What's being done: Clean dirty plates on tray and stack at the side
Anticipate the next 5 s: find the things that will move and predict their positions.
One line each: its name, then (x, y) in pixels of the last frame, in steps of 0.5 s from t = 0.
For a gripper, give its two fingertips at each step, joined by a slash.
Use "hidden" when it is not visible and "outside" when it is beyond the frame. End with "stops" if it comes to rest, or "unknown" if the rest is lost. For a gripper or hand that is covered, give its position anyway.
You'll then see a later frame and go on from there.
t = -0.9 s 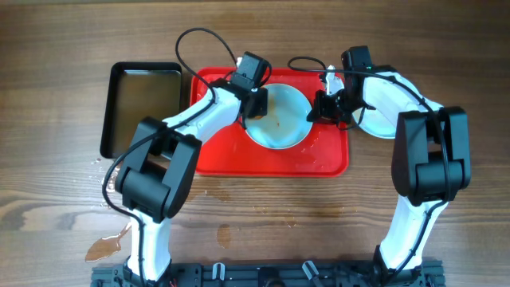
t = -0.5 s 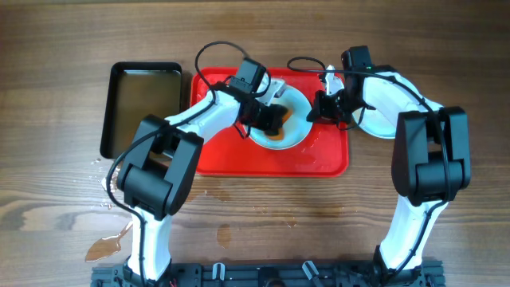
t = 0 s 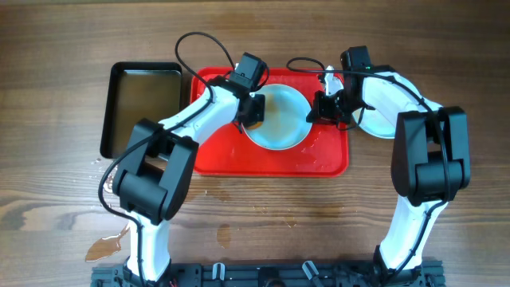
light blue plate: (277, 116) (277, 116) (275, 117) (273, 118) (284, 107) (296, 96) (308, 85) (304, 76) (386, 96) (382, 104) (382, 104)
orange and green sponge: (253, 114) (268, 96) (262, 105) (257, 115) (244, 105) (232, 95) (219, 85) (219, 85) (205, 96) (175, 103) (163, 108)
robot's left gripper: (252, 116)/(252, 116) (265, 97)/(265, 97) (271, 121)/(271, 121) (258, 117)/(258, 117) (229, 87)/(229, 87) (221, 86)/(221, 86) (221, 85)/(221, 85) (219, 85)/(219, 85) (205, 95)/(205, 95) (169, 102)/(170, 101) (137, 119)/(169, 101)
robot's right gripper: (309, 120)/(309, 120) (308, 120)/(309, 120) (305, 121)/(306, 121) (306, 121)/(306, 121) (299, 112)/(309, 114) (317, 118)/(317, 118) (342, 84)/(342, 84) (336, 82)/(336, 82) (417, 109)/(418, 109) (388, 102)/(415, 126) (380, 79)/(412, 95)

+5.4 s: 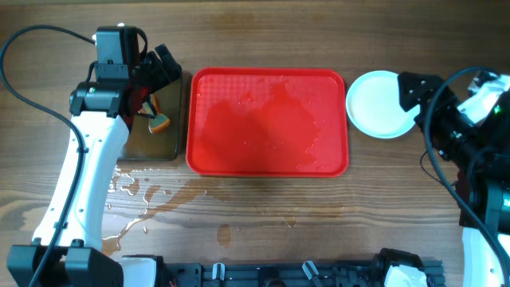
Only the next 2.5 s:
robot's left gripper: (134, 80)/(171, 60) (134, 80)/(171, 61) (135, 80)/(172, 61) (132, 80)/(169, 61) (120, 145)/(155, 132) (118, 158)/(155, 147)
robot's right gripper: (400, 75)/(422, 102) (388, 94)/(424, 104) (369, 141)/(404, 147) stops

